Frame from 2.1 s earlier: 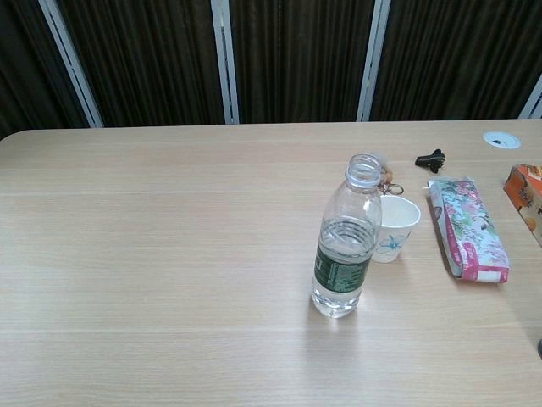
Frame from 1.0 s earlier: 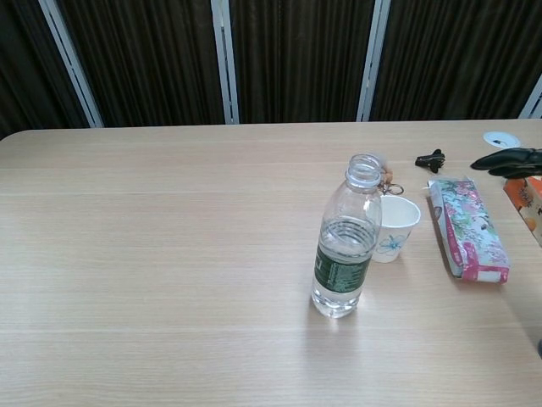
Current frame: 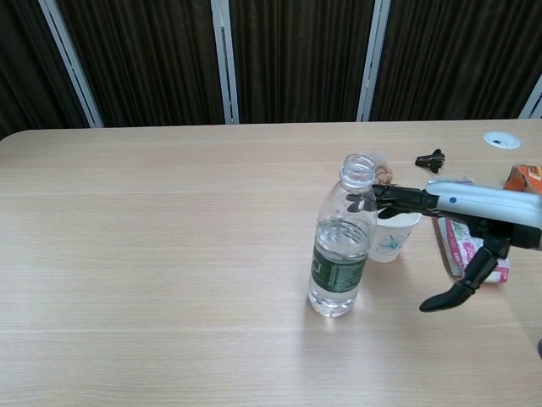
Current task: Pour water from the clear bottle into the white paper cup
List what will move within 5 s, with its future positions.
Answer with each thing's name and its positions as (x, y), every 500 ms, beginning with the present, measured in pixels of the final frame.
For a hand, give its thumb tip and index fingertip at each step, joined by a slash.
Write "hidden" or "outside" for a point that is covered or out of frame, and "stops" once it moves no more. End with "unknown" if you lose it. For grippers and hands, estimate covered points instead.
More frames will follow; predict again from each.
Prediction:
clear water bottle with green label: (342, 240) (337, 238) (337, 238) (334, 238) (329, 237) (329, 236) (336, 228) (389, 153) (473, 113) (481, 149) (477, 156)
five-fingered robot hand: (420, 309)/(346, 197) (390, 300)/(328, 197) (365, 293)/(312, 192) (337, 286)/(293, 189) (321, 282)/(282, 197) (317, 275)/(284, 213) (317, 259)/(300, 228) (366, 193)/(347, 161) (449, 156)/(437, 130) (465, 182)/(448, 143) (464, 185)/(444, 134)

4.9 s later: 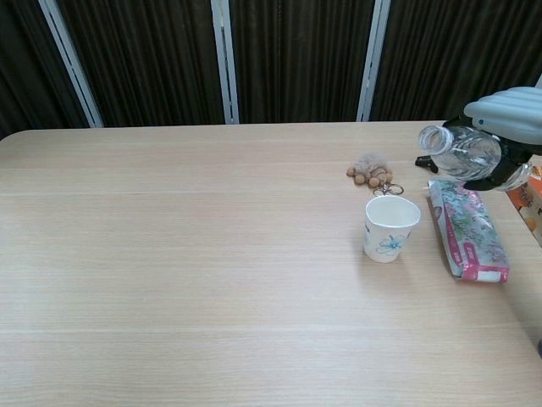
clear water bottle with green label: (476, 157) (480, 153) (481, 148) (481, 142) (483, 138) (482, 138) (481, 137) (477, 134) (463, 122) (445, 98) (413, 127)
five-fingered robot hand: (463, 187)/(443, 134) (469, 180)/(446, 132) (471, 175)/(445, 129) (475, 168)/(446, 125) (479, 164)/(449, 122) (478, 164)/(447, 121) (478, 163)/(447, 121) (469, 162)/(446, 117) (445, 152)/(438, 107) (419, 134)/(413, 105) (387, 167)/(371, 141)

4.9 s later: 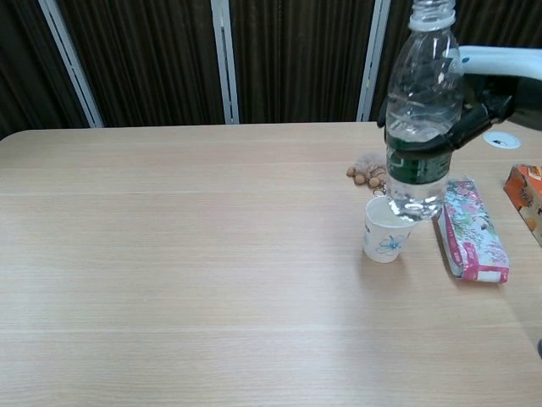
clear water bottle with green label: (423, 111) (376, 191) (356, 232) (356, 242) (367, 244) (384, 249) (392, 246) (401, 244) (419, 241) stops
five-fingered robot hand: (395, 152)/(379, 125) (355, 230)/(338, 202) (338, 268)/(321, 240) (337, 277)/(320, 248) (351, 281)/(314, 229) (366, 290)/(319, 215) (378, 265)/(331, 171) (401, 247)/(348, 143) (461, 235)/(400, 132) (528, 224)/(461, 125) outside

